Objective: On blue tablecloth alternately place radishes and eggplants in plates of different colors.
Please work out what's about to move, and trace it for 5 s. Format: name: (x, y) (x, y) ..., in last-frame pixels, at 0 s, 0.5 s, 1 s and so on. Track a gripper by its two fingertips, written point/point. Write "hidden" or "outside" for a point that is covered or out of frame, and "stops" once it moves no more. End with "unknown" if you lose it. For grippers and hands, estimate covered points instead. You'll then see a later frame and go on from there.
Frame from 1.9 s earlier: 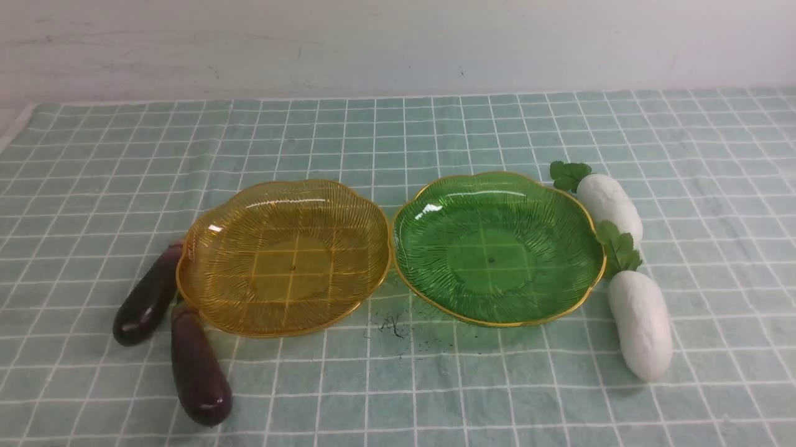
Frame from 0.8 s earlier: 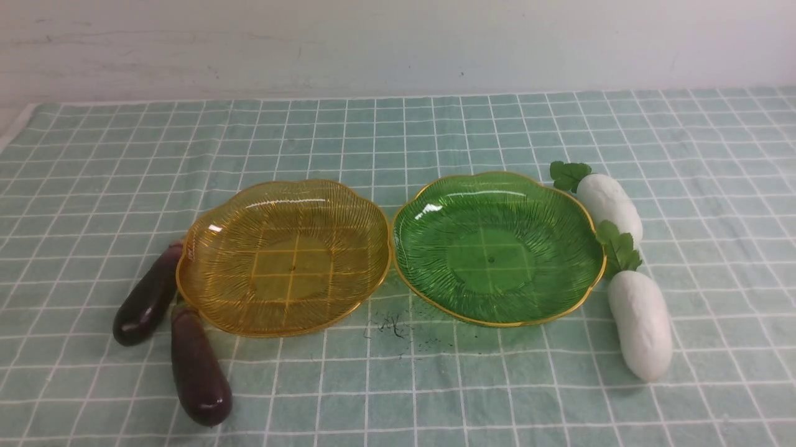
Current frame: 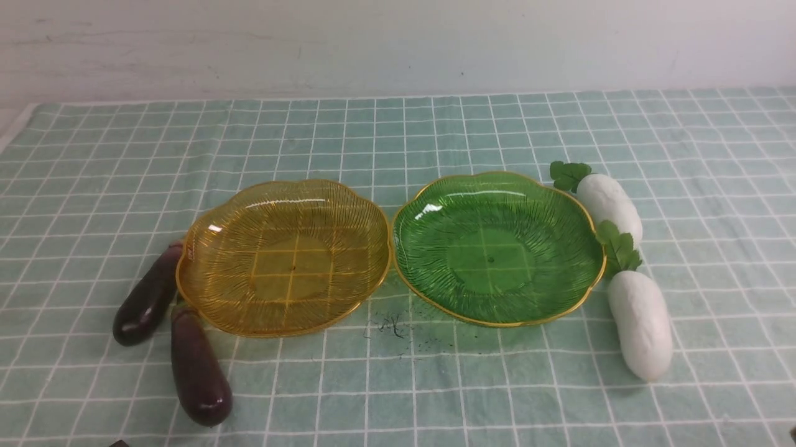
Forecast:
white radish with green leaves: (638, 317) (638, 317) (638, 317) (638, 317) (642, 318) (649, 321) (663, 259) (607, 250) (532, 258) (517, 260) (517, 260)
robot's left gripper: outside (119, 421)/(119, 421) outside outside outside outside outside outside outside stops
robot's right gripper: outside outside (759, 405)/(759, 405) (661, 353)/(680, 353) (634, 346)/(681, 346) (641, 367)/(681, 364) (669, 319)/(717, 323) (537, 260)/(573, 254) (525, 247)/(574, 230) (593, 143)/(649, 147) (594, 190)/(640, 196)

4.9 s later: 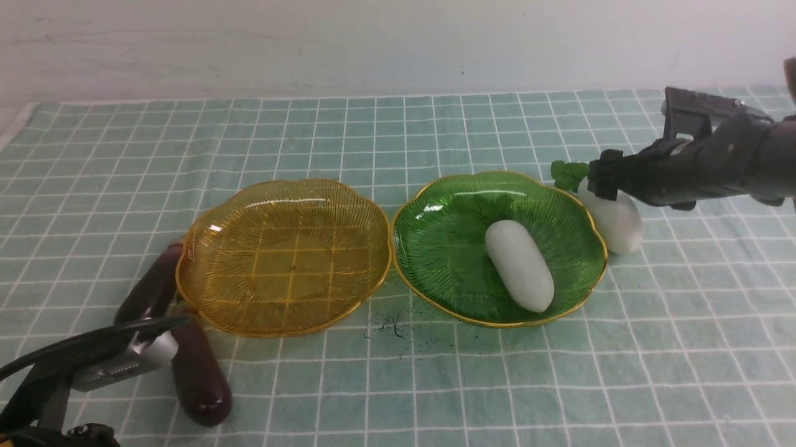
white radish with green leaves: (517, 260) (517, 260) (517, 260) (517, 260) (479, 248) stops
white radish with green leaves: (607, 209) (611, 211) (660, 159) (555, 199) (537, 243) (533, 233) stops
robot's left gripper: outside outside outside outside outside outside (97, 417)/(147, 399) (158, 394)/(200, 372) (173, 393)/(211, 369) (177, 392)/(214, 367) (169, 402)/(217, 371)
robot's right gripper: (594, 186)/(642, 191) (592, 206)/(634, 212) (640, 151)/(678, 158) (533, 197)/(570, 192) (524, 224)/(579, 213) (618, 201)/(635, 198) (772, 354)/(772, 354) (772, 379)/(772, 379) stops

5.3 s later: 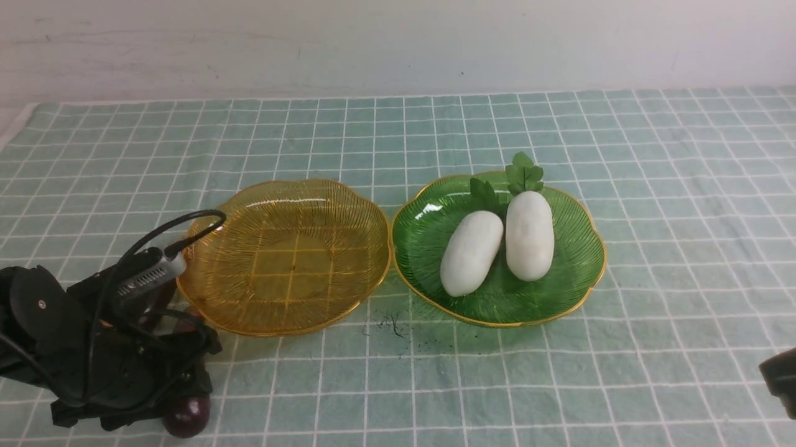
purple eggplant: (184, 379) (166, 370) (213, 261) (275, 258) (303, 281) (282, 264) (288, 270) (294, 275) (298, 278) stops
dark purple eggplant: (148, 297) (148, 297) (148, 297) (148, 297) (148, 297) (146, 297) (160, 228) (207, 214) (267, 255) (271, 260) (272, 261)
robot's left gripper: (171, 405)/(206, 389) (108, 430)/(153, 419) (186, 285)/(222, 276) (241, 256)/(287, 248) (103, 294)/(148, 292) (105, 331)/(146, 331) (33, 287)/(71, 289) (196, 246)/(226, 246) (207, 253)/(240, 255) (174, 176)/(174, 176) (155, 156)/(155, 156)
robot's right gripper: (777, 377)/(777, 377) (777, 377)/(777, 377) (771, 364)/(771, 364) (770, 366)/(771, 366) (770, 364)/(770, 364) (768, 358)/(768, 358) (767, 357)/(767, 357) (762, 343)/(762, 343) (758, 326)/(758, 326) outside outside

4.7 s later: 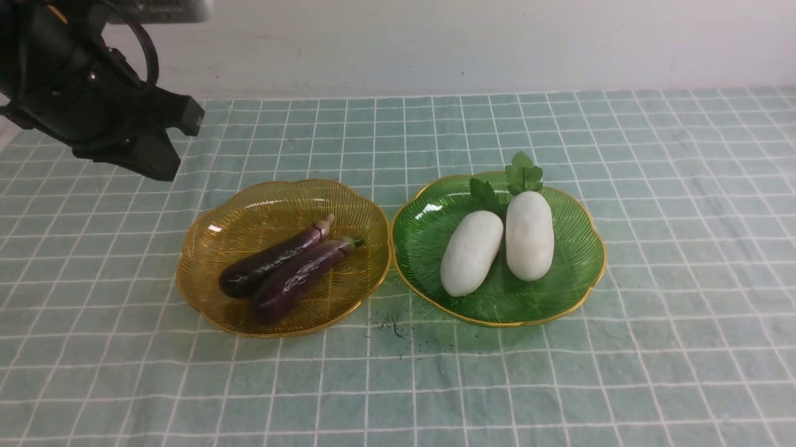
robot's left gripper: (160, 158)/(160, 158) (155, 156)/(155, 156) (150, 156)/(150, 156) (149, 156)/(149, 156) (130, 136)/(130, 136) (11, 145)/(11, 145) outside outside outside outside outside

